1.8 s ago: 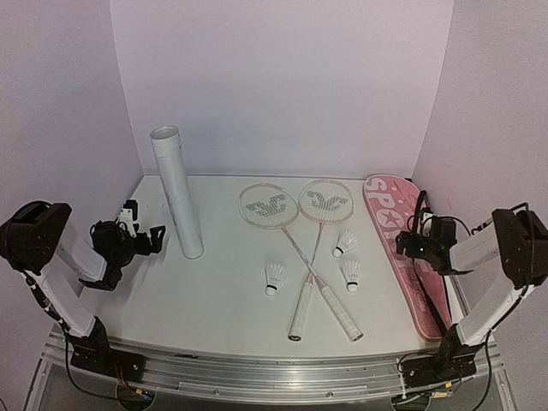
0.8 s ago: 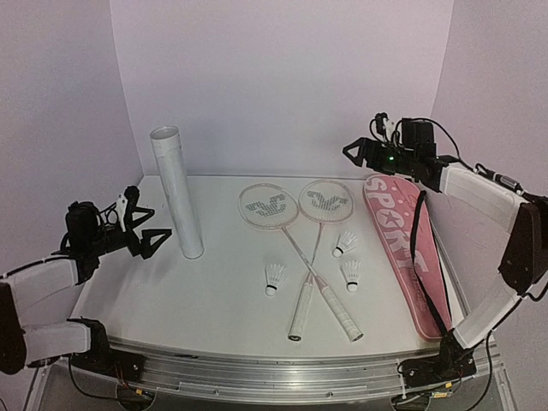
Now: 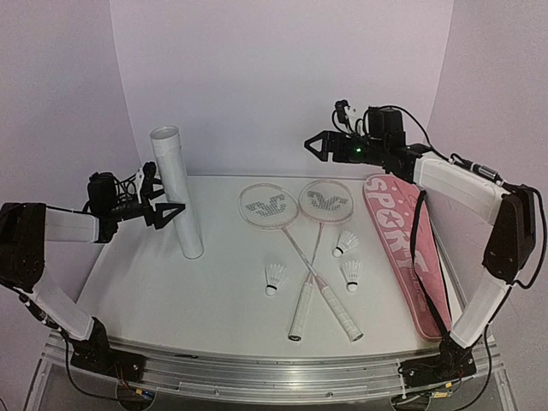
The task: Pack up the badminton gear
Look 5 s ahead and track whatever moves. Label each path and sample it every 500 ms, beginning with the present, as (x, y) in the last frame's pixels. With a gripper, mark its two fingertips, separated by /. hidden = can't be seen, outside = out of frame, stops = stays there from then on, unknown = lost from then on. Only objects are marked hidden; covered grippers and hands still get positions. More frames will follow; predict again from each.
white shuttlecock tube: (177, 192) (187, 197) (197, 202) (204, 204) stops
clear round tube lid: (164, 133) (187, 146) (209, 158) (229, 168) (234, 171) (235, 172) (268, 190) (318, 217) (364, 245) (369, 261) (368, 254)
white shuttlecock: (351, 275) (351, 275) (351, 275) (351, 275) (351, 275) (351, 275) (351, 275) (351, 275) (351, 275) (360, 276) (370, 282)
robot's left gripper: (174, 185)/(184, 206) (179, 185)/(184, 198) (192, 194)/(195, 212) (202, 199)/(203, 219) (202, 200)/(204, 220) (202, 200)/(204, 221) (208, 203)/(209, 223) (201, 200)/(203, 220) stops
robot's right gripper: (306, 145)/(327, 147) (300, 143)/(321, 145) (268, 150)/(289, 154) (246, 162)/(264, 162) (240, 170)/(247, 169) (245, 168)/(245, 168) (257, 173)/(257, 173) (294, 141)/(294, 141) (379, 245)/(379, 245) (383, 265)/(383, 265) (380, 257)/(380, 257)

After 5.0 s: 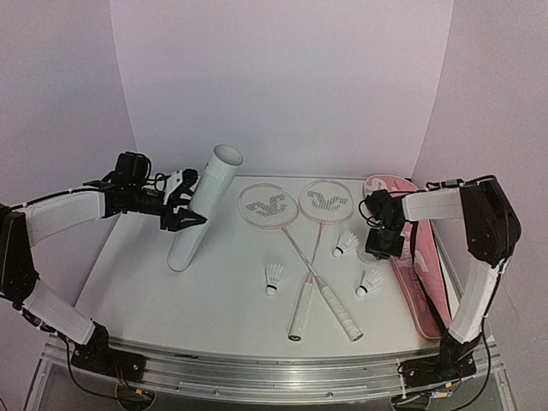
white shuttlecock: (370, 282) (371, 282) (371, 282) (370, 279) (357, 233) (281, 189) (243, 174) hidden hidden hidden hidden
robot's right gripper: (380, 257)/(380, 257) (369, 245)/(385, 249) (354, 259)/(378, 263) (368, 275)/(380, 277) (363, 238)/(363, 238) (275, 151)/(275, 151) (240, 168)/(245, 166) (231, 149)/(252, 144) (354, 196)/(376, 203) (342, 226)/(357, 230) (345, 241)/(350, 242)

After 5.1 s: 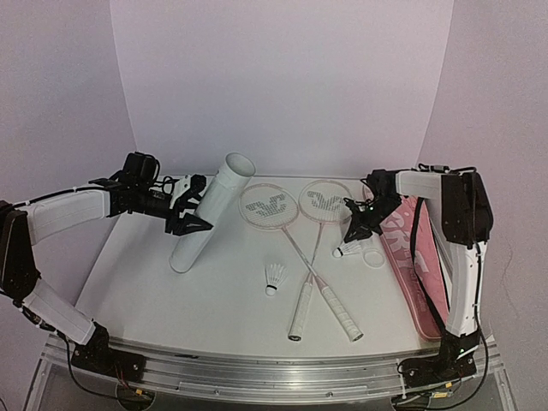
white shuttlecock: (348, 247) (316, 149) (264, 156) hidden hidden hidden hidden hidden hidden hidden hidden
white shuttlecock: (274, 278) (274, 278) (274, 278) (274, 278) (274, 278) (274, 278) (275, 279) (279, 205) (254, 149) (235, 147) hidden
robot's right gripper: (346, 241)/(347, 241) (300, 123)/(300, 123) (246, 156)/(246, 156) (230, 166)/(245, 157) (297, 135)/(318, 137) (272, 244)/(289, 243) (269, 267)/(280, 267) (274, 251)/(274, 251) (257, 83)/(257, 83) (232, 153)/(232, 153) (227, 137)/(249, 130)

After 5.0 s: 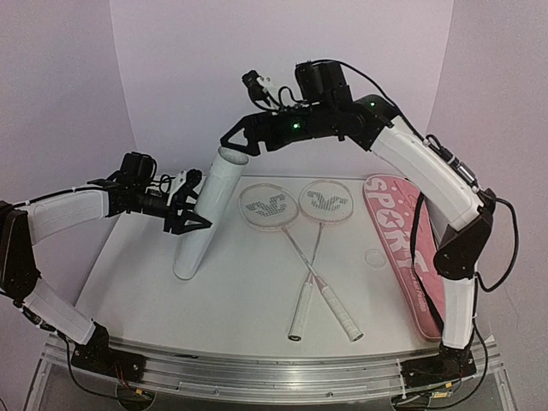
clear round tube lid: (375, 259) (375, 259) (375, 259) (375, 259) (370, 254) (322, 148) (246, 153) (245, 170) (246, 177) stops
robot's right gripper: (225, 142)/(247, 134) (312, 105)/(334, 115) (377, 242)/(393, 245) (381, 260)/(389, 263) (379, 259)/(379, 259) (326, 149)/(326, 149) (256, 156)/(256, 156) (258, 170)/(258, 170) (262, 174)/(262, 174) (259, 173)/(259, 173) (257, 176)/(257, 176)

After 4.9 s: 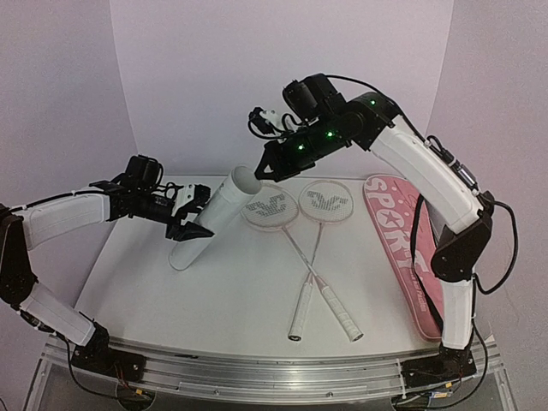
white shuttlecock tube: (216, 217) (216, 217) (216, 217) (216, 217) (216, 217) (216, 213) (211, 201) (185, 157) (169, 154) (162, 160) (163, 162)
clear round tube lid: (246, 179) (246, 179) (246, 179) (246, 179) (246, 179) (242, 165) (231, 146) (184, 99) (160, 99) (150, 108) (150, 110)
robot's left gripper: (213, 213)/(213, 233) (213, 213)/(213, 233) (213, 213)/(213, 233) (214, 213)/(213, 233) (214, 213)/(213, 233) (212, 212)/(212, 232) (205, 192)/(209, 206) (180, 148)/(190, 157) (158, 146)/(171, 151) (158, 158)/(171, 162) (155, 163)/(175, 172)
robot's right gripper: (257, 176)/(257, 176) (250, 179)/(262, 175) (248, 176)/(265, 169) (255, 150)/(255, 150) (243, 156)/(243, 156) (235, 176)/(235, 176) (257, 113)/(257, 113) (281, 102)/(281, 102) (271, 116)/(271, 116) (267, 118)/(267, 118) (268, 112)/(268, 112)

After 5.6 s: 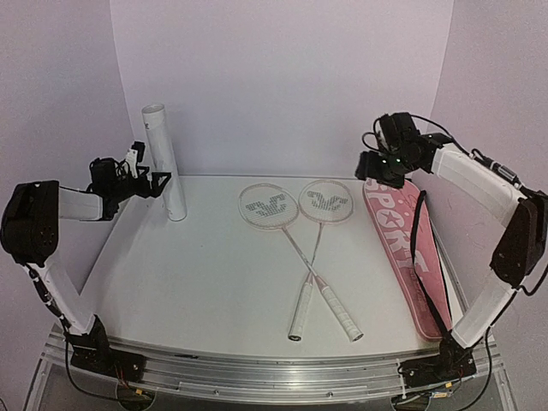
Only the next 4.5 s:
pink racket bag: (409, 251) (409, 251) (407, 249) (416, 228) (359, 188) (292, 197) (255, 215) (246, 222) (243, 232) (243, 233)
robot's left gripper: (148, 169)/(169, 175) (140, 177)/(162, 178) (149, 179)/(172, 181) (162, 171)/(183, 180) (194, 180)/(209, 195) (236, 199)/(250, 226) (243, 225)/(251, 242) (234, 235)/(235, 236) (236, 241)/(237, 241) (237, 239)/(238, 240)
robot's right gripper: (356, 173)/(380, 179) (422, 241)/(445, 252) (426, 253)/(433, 256) (429, 223)/(430, 223) (380, 166)/(381, 166) (275, 198)/(275, 198) (262, 198)/(263, 198) (246, 193)/(269, 207) (249, 212)/(260, 218) (246, 226)/(254, 230)

